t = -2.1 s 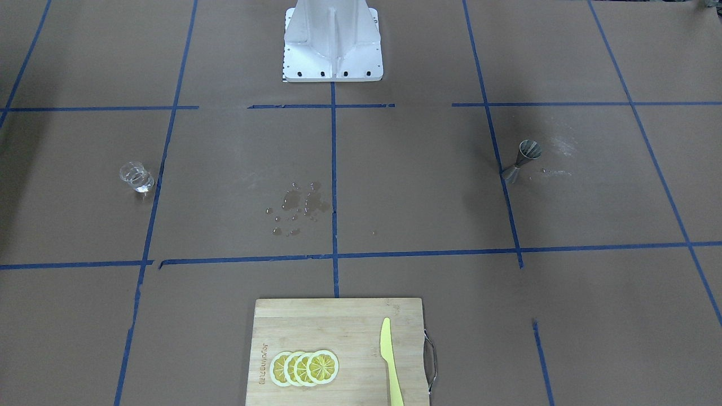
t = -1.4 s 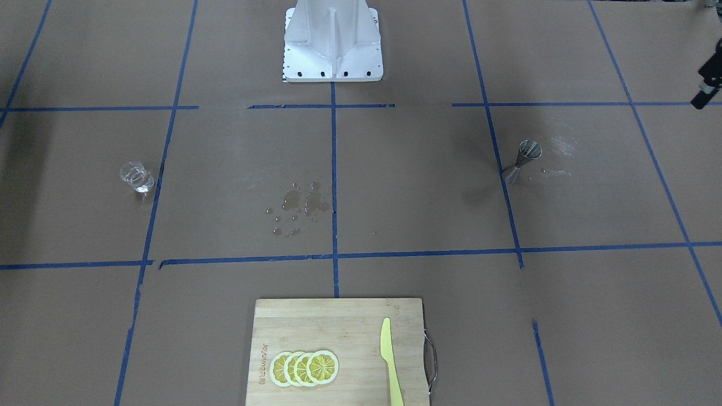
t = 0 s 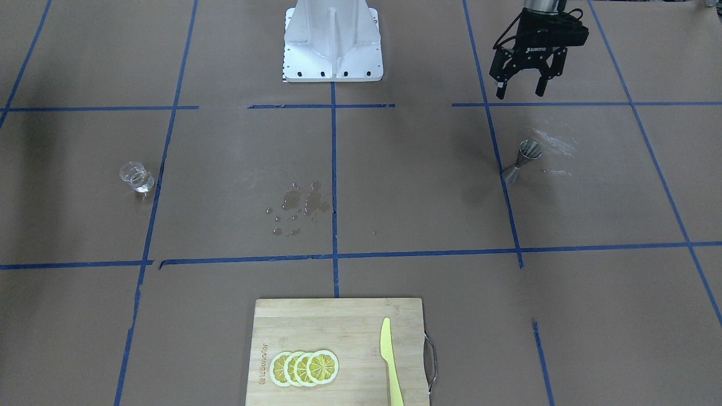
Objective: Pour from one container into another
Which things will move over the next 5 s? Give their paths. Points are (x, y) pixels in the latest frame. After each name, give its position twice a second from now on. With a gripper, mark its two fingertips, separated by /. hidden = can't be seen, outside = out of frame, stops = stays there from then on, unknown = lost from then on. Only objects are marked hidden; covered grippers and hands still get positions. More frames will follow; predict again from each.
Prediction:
steel double-cone jigger: (521, 161) (521, 161) (521, 161) (521, 161) (521, 161) (521, 161) (522, 158) (522, 154) (522, 150) (516, 145) (510, 140)
robot's left gripper: (538, 97)/(501, 99) (526, 118)/(492, 124) (527, 139)/(492, 147) (531, 155)/(500, 164) (533, 161)/(505, 170) (539, 165)/(513, 174) (538, 170)/(514, 178) (532, 174)/(519, 178) (525, 168)/(518, 170) (522, 161)/(514, 163) (508, 162)/(499, 162)
robot's right gripper: outside outside (19, 127)/outside (63, 120)/(21, 120) (86, 119)/(43, 118) (105, 114)/(63, 112) (118, 104)/(77, 100) (117, 103)/(76, 98) (121, 104)/(80, 99) (137, 107)/(97, 103) (139, 126)/(99, 124)

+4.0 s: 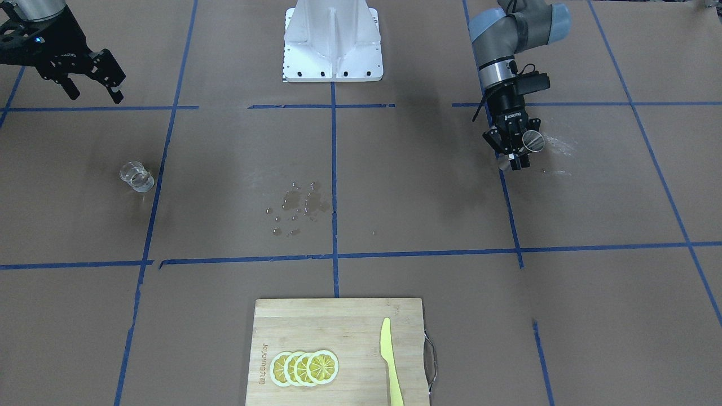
steel double-cone jigger: (522, 150) (516, 145) (510, 140) (504, 141) (501, 143) (503, 144) (504, 146) (505, 147) stops
robot's left gripper: (525, 168)/(518, 170) (522, 161)/(514, 163) (508, 162)/(499, 162) (498, 163)/(489, 162) (496, 165)/(487, 164) (499, 167)/(490, 166) (501, 168)/(491, 167) stops
robot's right gripper: (120, 104)/(80, 99) (137, 107)/(97, 103) (139, 126)/(99, 124) (141, 142)/(100, 143) (153, 161)/(111, 162) (156, 173)/(114, 174) (151, 179)/(109, 179) (157, 180)/(115, 181) (155, 182)/(115, 183) (158, 188)/(123, 189) (159, 191)/(126, 192)

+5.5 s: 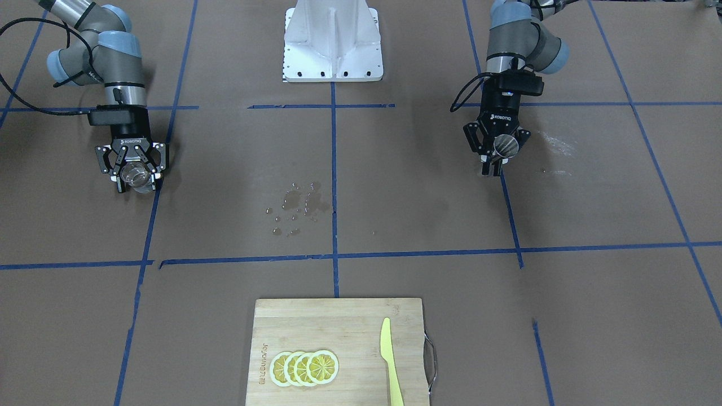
small clear glass cup: (137, 177) (137, 177) (138, 177) (139, 177) (152, 178) (165, 179) (178, 180) (214, 166) (252, 150) (258, 148) (263, 146)
steel double-cone jigger: (500, 153) (500, 153) (500, 153) (500, 153) (460, 152) (419, 151) (378, 150) (355, 149) (333, 148) (316, 147) (308, 147)
robot's left gripper: (495, 177)/(486, 175) (496, 177)/(487, 176) (496, 177)/(487, 176) (495, 177)/(486, 176) (476, 176)/(467, 175) (415, 177)/(406, 175) (374, 174)/(365, 171) (353, 173)/(344, 170) (331, 169)/(324, 165) (312, 165)/(305, 160) (305, 168)/(298, 163)
robot's right gripper: (155, 193)/(123, 195) (156, 193)/(127, 195) (154, 194)/(128, 196) (153, 195)/(130, 197) (154, 193)/(130, 196) (156, 194)/(129, 199) (196, 201)/(169, 209) (250, 184)/(224, 193) (273, 172)/(247, 181) (278, 170)/(254, 179) (278, 169)/(256, 178)

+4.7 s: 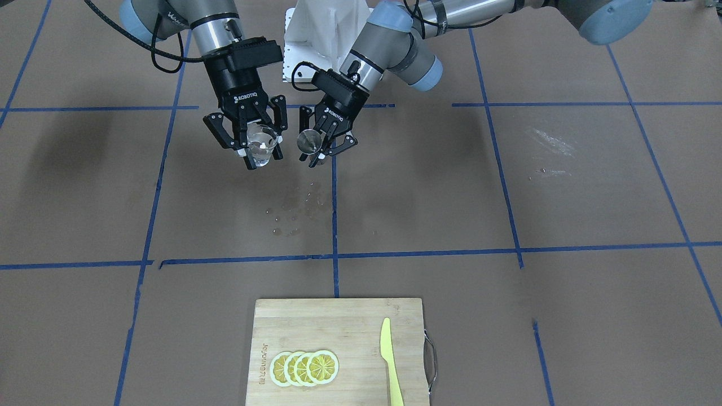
small clear glass cup: (261, 148) (264, 145) (268, 143) (271, 140) (275, 136) stops
robot's right gripper: (279, 169)/(255, 178) (278, 169)/(256, 177) (283, 168)/(263, 177) (286, 167)/(267, 175) (289, 162)/(273, 169) (290, 160)/(275, 166) (290, 158)/(277, 162) stops

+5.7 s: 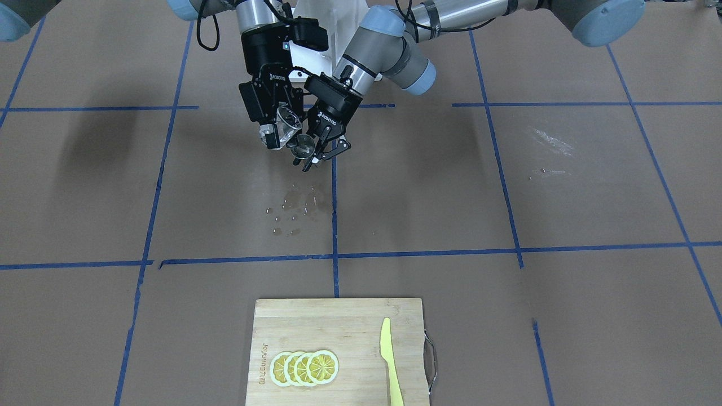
small clear glass cup: (281, 127) (262, 136) (244, 144) (206, 153) (151, 164) (113, 170) (85, 174) (58, 178) (49, 179) (55, 178) (67, 176)
steel double-cone jigger: (303, 150) (305, 152) (307, 155) (334, 157) (384, 159) (439, 161) (498, 163) (557, 165) (571, 166) (552, 166) (544, 166)
robot's left gripper: (303, 170)/(296, 165) (304, 173)/(297, 168) (306, 176)/(298, 171) (312, 178)/(304, 173) (369, 183)/(360, 178) (445, 183)/(436, 180) (518, 179)/(509, 177) (577, 183)/(568, 183) (581, 191)/(572, 192) (553, 186)/(545, 187) (542, 186)/(534, 186)
robot's right gripper: (294, 156)/(277, 158) (288, 161)/(267, 163) (269, 173)/(243, 174) (222, 185)/(190, 185) (169, 188)/(137, 190) (117, 202)/(87, 205) (94, 203)/(64, 205) (66, 204)/(38, 204) (67, 203)/(41, 203) (72, 201)/(49, 203) (86, 198)/(64, 200)

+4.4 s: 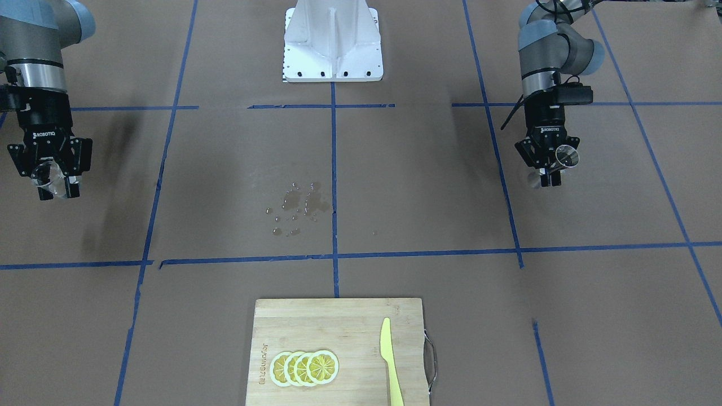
small clear glass cup: (53, 178) (65, 176) (76, 175) (79, 175) (83, 176) (85, 176) (87, 177) (86, 179) (93, 180) (105, 178) (113, 181)
steel double-cone jigger: (554, 166) (545, 166) (537, 167) (532, 169) stops
robot's left gripper: (557, 187)/(549, 187) (544, 186)/(535, 186) (539, 187)/(531, 187) (535, 190)/(527, 190) (534, 190)/(520, 190) (541, 183)/(506, 184) (543, 174)/(505, 172) (544, 153)/(507, 147) (551, 138)/(514, 130) (560, 129)/(522, 120) (564, 127)/(526, 117)
robot's right gripper: (70, 202)/(46, 203) (84, 198)/(62, 200) (95, 196)/(73, 198) (99, 196)/(77, 198) (101, 197)/(78, 199) (103, 196)/(80, 198) (104, 197)/(82, 198) (103, 199)/(81, 200) (104, 200)/(82, 201) (120, 196)/(98, 198) (132, 200)/(110, 202)

